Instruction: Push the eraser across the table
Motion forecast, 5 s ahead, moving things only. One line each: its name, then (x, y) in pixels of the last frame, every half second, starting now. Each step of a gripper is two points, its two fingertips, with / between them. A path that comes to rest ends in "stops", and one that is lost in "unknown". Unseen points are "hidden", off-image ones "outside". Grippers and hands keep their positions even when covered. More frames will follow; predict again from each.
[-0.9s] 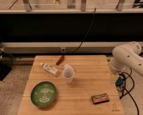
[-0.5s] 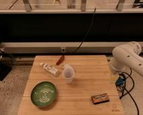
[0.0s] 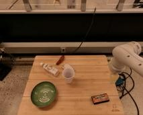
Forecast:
robot's right gripper: (112, 84)/(107, 67) (112, 84)/(107, 67) (112, 89)/(108, 72) (114, 93)/(109, 76) (115, 97)/(109, 79) (115, 100)/(110, 81) (116, 102)/(110, 84) (115, 104)/(110, 85) (114, 102)/(110, 89) (112, 99)/(110, 93) (110, 98)/(109, 97)

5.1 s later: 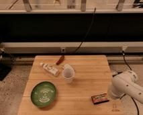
robot's right gripper: (109, 99)/(108, 97) (106, 100)/(106, 99) (105, 101)/(104, 99) (103, 101)/(102, 100) (99, 101)/(99, 99) (99, 101)/(98, 99) (99, 100)/(98, 98) (99, 99)/(98, 98) (98, 99)/(98, 97) (98, 98)/(98, 96) (98, 97)/(98, 96)

